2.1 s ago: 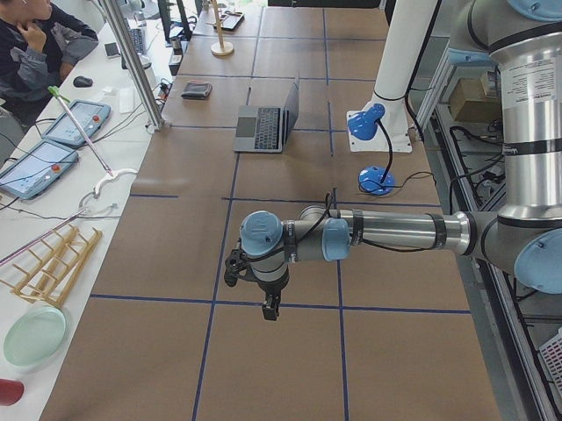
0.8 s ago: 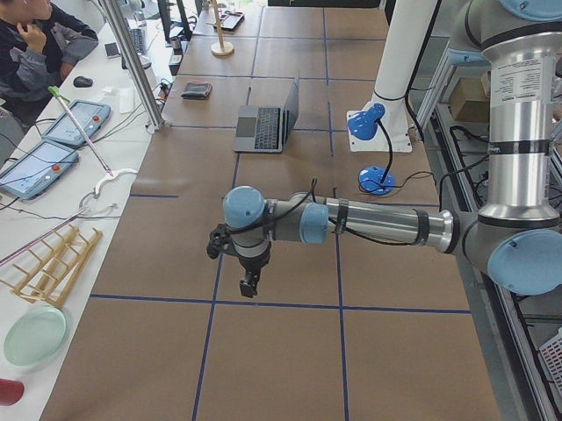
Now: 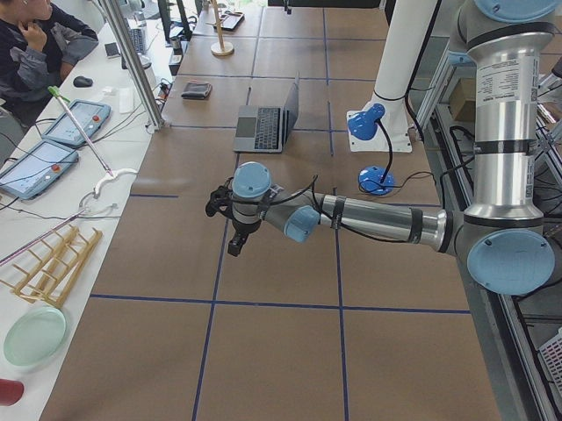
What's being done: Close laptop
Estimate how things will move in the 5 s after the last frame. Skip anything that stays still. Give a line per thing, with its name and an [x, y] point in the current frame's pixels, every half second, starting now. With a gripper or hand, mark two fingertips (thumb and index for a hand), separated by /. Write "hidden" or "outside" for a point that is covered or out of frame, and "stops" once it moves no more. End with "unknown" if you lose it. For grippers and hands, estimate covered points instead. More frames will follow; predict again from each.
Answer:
hand on the left: [18, 25]/[30, 22] [18, 25]/[31, 22] [19, 25]/[32, 22] [21, 25]/[33, 23] [28, 28]/[36, 27] [26, 25]/[32, 24] [17, 14]/[24, 11] [13, 13]/[21, 10] [11, 13]/[20, 11] stops
robot's left gripper: [238, 251]/[252, 227] [258, 224]/[266, 200] [281, 190]/[286, 167] [304, 174]/[307, 152] [310, 160]/[312, 143] [309, 135]/[310, 135] [311, 122]/[311, 122] [311, 119]/[311, 118] [311, 119]/[311, 119] [307, 119]/[307, 118] [300, 119]/[300, 119]
robot's right gripper: [289, 17]/[286, 14] [289, 38]/[288, 37] [300, 54]/[299, 54] [316, 68]/[315, 67] [320, 76]/[319, 77] [314, 83]/[314, 83] [312, 85]/[312, 85] [305, 84]/[305, 84] [300, 82]/[300, 82] stops

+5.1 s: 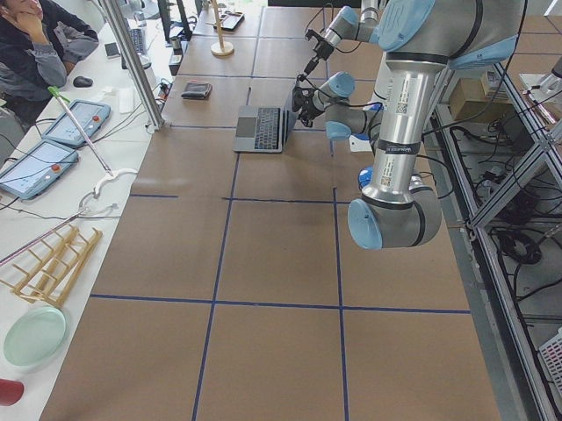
robot's left gripper: [299, 119]/[299, 119] [295, 120]/[295, 120] [288, 118]/[288, 118] [283, 117]/[283, 117] [276, 120]/[276, 120] [270, 123]/[270, 123] [265, 125]/[265, 125] [258, 131]/[258, 131] [254, 142]/[254, 142] [255, 146]/[255, 144] [257, 156]/[257, 141]
robot's right gripper: [299, 81]/[299, 81] [296, 81]/[296, 81] [292, 79]/[292, 79] [287, 79]/[287, 79] [281, 83]/[281, 83] [274, 86]/[274, 86] [268, 90]/[268, 90] [260, 96]/[260, 96] [254, 106]/[254, 106] [255, 110]/[257, 108] [259, 103]/[264, 95]

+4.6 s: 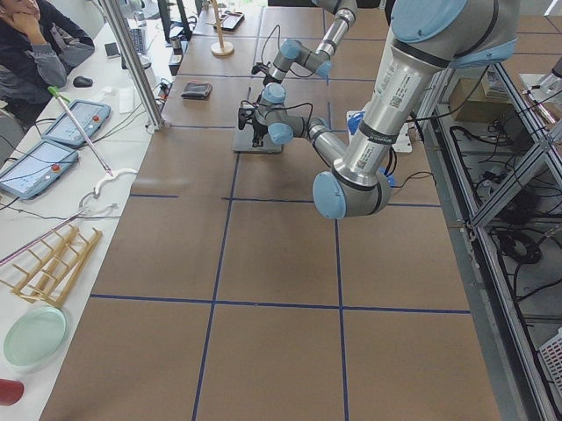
hand on the left: [4, 19]/[16, 13] [4, 19]/[16, 13] [6, 19]/[16, 12] [13, 18]/[19, 8] [15, 15]/[21, 3] [14, 12]/[22, 1] [13, 13]/[20, 1] [13, 14]/[19, 1] [17, 16]/[22, 4] [21, 18]/[25, 6] [17, 19]/[16, 8]
robot's left gripper: [255, 149]/[255, 143] [259, 157]/[259, 141] [262, 162]/[264, 146] [264, 184]/[269, 167] [251, 229]/[262, 207] [260, 276]/[268, 248] [285, 305]/[290, 274] [283, 314]/[288, 283] [284, 319]/[289, 287] stops
robot's right gripper: [256, 109]/[259, 106] [261, 100]/[265, 90] [265, 81]/[267, 70] [267, 53]/[265, 43] [274, 21]/[269, 12] [286, 7]/outside [289, 6]/outside stops

